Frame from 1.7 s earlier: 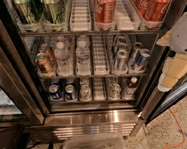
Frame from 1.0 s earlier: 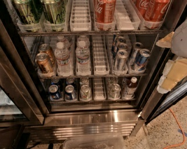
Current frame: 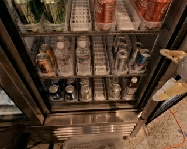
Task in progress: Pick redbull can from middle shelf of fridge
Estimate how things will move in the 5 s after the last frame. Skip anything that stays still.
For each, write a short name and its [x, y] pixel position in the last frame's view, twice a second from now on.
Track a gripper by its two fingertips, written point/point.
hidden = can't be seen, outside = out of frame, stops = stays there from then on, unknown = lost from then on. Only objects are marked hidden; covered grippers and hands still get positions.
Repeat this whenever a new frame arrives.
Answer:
robot gripper with yellow fingers: [153, 99]/[160, 52] [148, 101]/[160, 56] [142, 103]/[159, 61] [134, 100]/[158, 63] [126, 97]/[157, 65] [127, 92]/[163, 65] [131, 84]/[169, 63] [130, 84]/[169, 64] [130, 82]/[167, 65] [130, 79]/[162, 66] [134, 74]/[155, 67]

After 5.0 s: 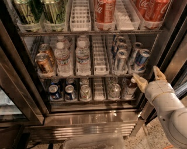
robot gripper with yellow fingers: [134, 74]/[155, 67] [135, 71]/[153, 65] [135, 69]/[152, 63] [134, 67]/[152, 62] [133, 66]/[152, 61] [132, 65]/[152, 60] [133, 64]/[150, 60] [134, 63]/[149, 61] [133, 63]/[148, 60] [133, 63]/[148, 60] [134, 61]/[148, 58]

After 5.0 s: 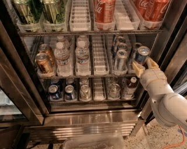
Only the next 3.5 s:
blue Red Bull can: [141, 58] [142, 58] [143, 58] [140, 61] [144, 71] [138, 72] [121, 73] [99, 74]
silver Red Bull can: [135, 54] [135, 56] [136, 58] [137, 60] stops
robot gripper with yellow fingers: [134, 61]/[148, 58] [135, 62]/[149, 58] [136, 63]/[150, 57] [133, 66]/[147, 60] [137, 77]/[151, 68] [131, 78]/[145, 69] [115, 80]/[127, 69] [95, 83]/[105, 69]

